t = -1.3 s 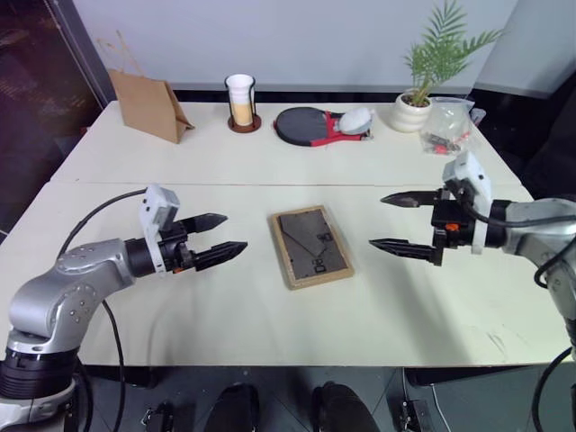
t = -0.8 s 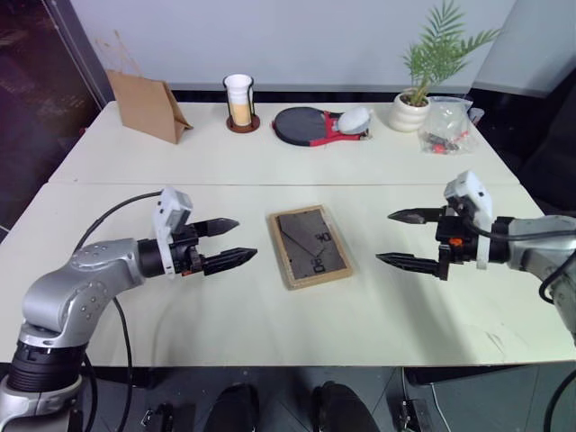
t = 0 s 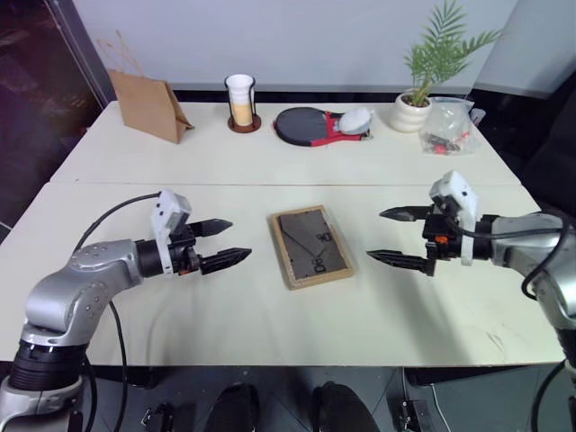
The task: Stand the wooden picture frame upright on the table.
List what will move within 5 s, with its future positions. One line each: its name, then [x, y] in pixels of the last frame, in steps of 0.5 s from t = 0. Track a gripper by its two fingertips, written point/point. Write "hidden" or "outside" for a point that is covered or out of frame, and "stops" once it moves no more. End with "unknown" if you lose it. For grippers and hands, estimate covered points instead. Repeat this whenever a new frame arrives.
wooden picture frame: [311, 247] [311, 247] [302, 248] [295, 252] [290, 253] [285, 253] [282, 250] [284, 235] [293, 231] [299, 235] [297, 231]
left gripper: [233, 223]/[252, 250] [255, 247]/[260, 252] [267, 264]/[268, 266] [262, 270]/[263, 272] [264, 267]/[266, 267] [269, 263]/[272, 261] [271, 257]/[275, 253] [269, 247]/[273, 243] [275, 247]/[279, 242] stops
right gripper: [379, 213]/[365, 252] [357, 237]/[354, 245] [335, 253]/[335, 256] [326, 262]/[326, 265] [320, 266]/[320, 269] [315, 268]/[315, 271] [313, 266]/[313, 268] [327, 244]/[328, 247] [316, 206]/[307, 227] [298, 194]/[283, 221] [292, 192]/[276, 220]

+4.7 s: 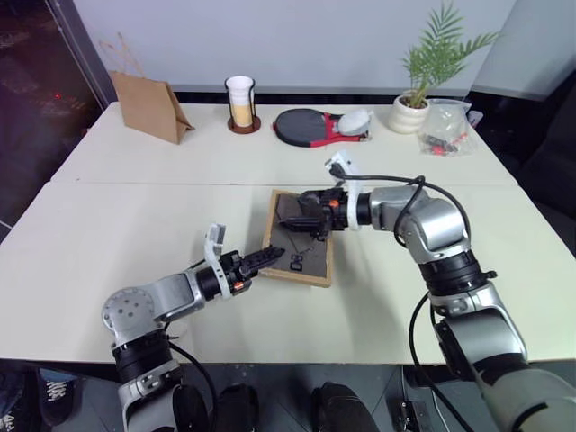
wooden picture frame: [300, 237] [295, 227] [296, 226] [288, 229] [293, 227] [294, 228] [295, 221] [297, 217] [300, 214] [300, 220] [301, 224]
left gripper: [282, 254]/[285, 249] [278, 244]/[282, 240] [279, 243]/[283, 238] [272, 247]/[275, 242] [276, 245]/[280, 240] [277, 246]/[281, 241] [258, 237]/[266, 238] [237, 226]/[249, 239] [217, 214]/[232, 239] [225, 211]/[238, 239] [229, 209]/[242, 239]
right gripper: [293, 200]/[278, 223] [290, 187]/[275, 218] [305, 175]/[291, 212] [360, 142]/[345, 193] [322, 187]/[329, 217] [306, 196]/[311, 205] [305, 209]/[308, 216] [307, 225]/[307, 233] [309, 242]/[307, 249] [345, 239]/[342, 261] [366, 238]/[364, 267]

